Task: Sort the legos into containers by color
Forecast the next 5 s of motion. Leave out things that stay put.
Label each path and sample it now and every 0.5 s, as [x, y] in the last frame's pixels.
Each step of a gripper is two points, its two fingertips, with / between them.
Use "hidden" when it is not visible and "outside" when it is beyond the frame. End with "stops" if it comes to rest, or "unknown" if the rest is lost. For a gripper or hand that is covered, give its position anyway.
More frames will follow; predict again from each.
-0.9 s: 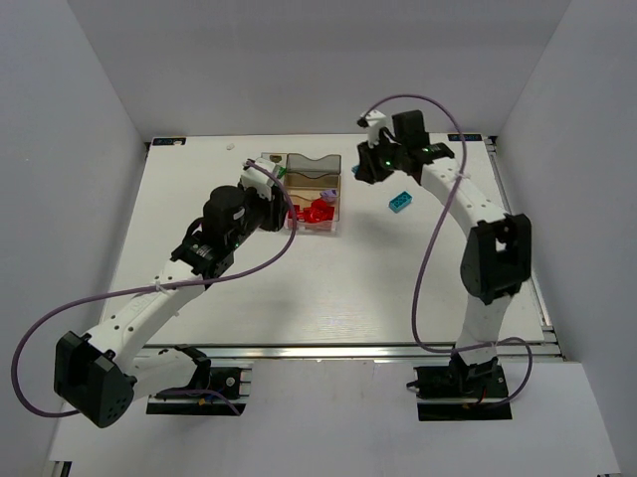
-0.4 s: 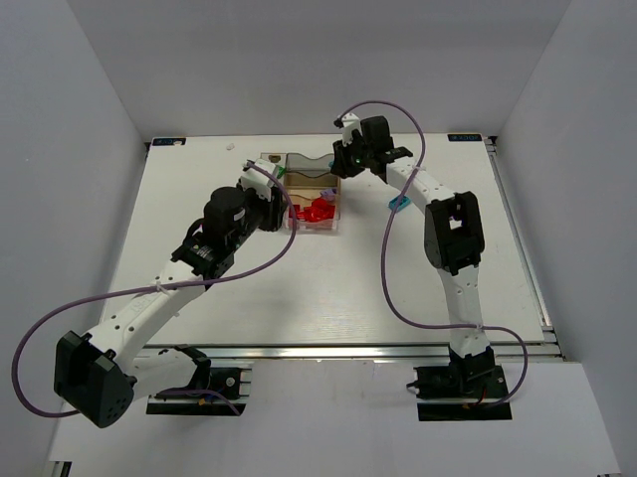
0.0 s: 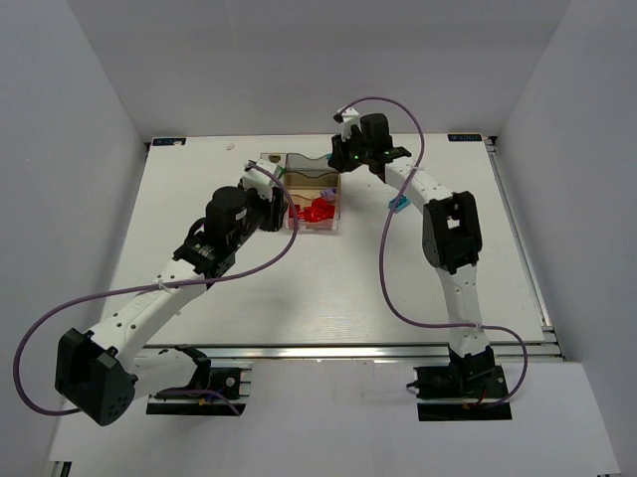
small teal lego brick: [330, 157] hidden [330, 173] [330, 173] [330, 173] [330, 173] [330, 173] [330, 173] hidden [330, 173] [330, 173]
robot's left gripper: [273, 196]/[288, 203] [277, 197]/[296, 207] [327, 216]/[330, 219] [372, 188]/[391, 200] [387, 189]/[406, 207] [391, 190]/[409, 207] [393, 194]/[403, 202] [388, 189]/[395, 195] [341, 134]/[351, 137] [301, 142]/[311, 144] [297, 155]/[306, 157]
robot's right gripper: [330, 163]/[335, 160] [322, 171]/[334, 164] [393, 176]/[393, 176] [429, 213]/[433, 212] [436, 216]/[440, 214] [440, 215]/[445, 214] stops

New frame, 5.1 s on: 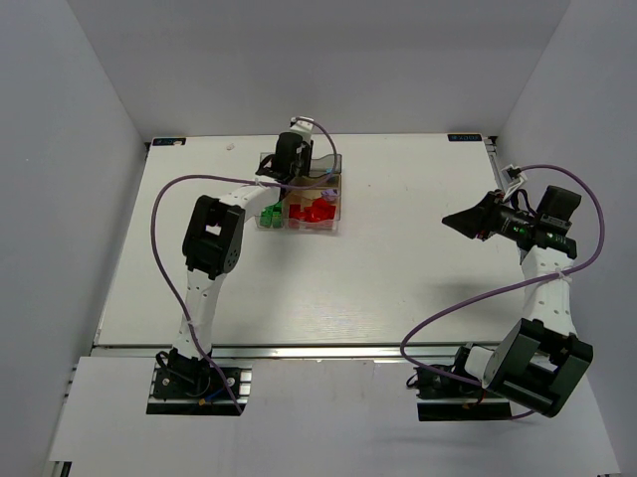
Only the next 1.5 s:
robot's left gripper: [296, 158]/[305, 160] [288, 158]/[309, 162] [296, 137]/[307, 139] [267, 214]/[294, 223]
robot's right gripper: [443, 218]/[448, 216] [443, 218]/[448, 216] [437, 219]/[454, 215] [426, 221]/[453, 213]

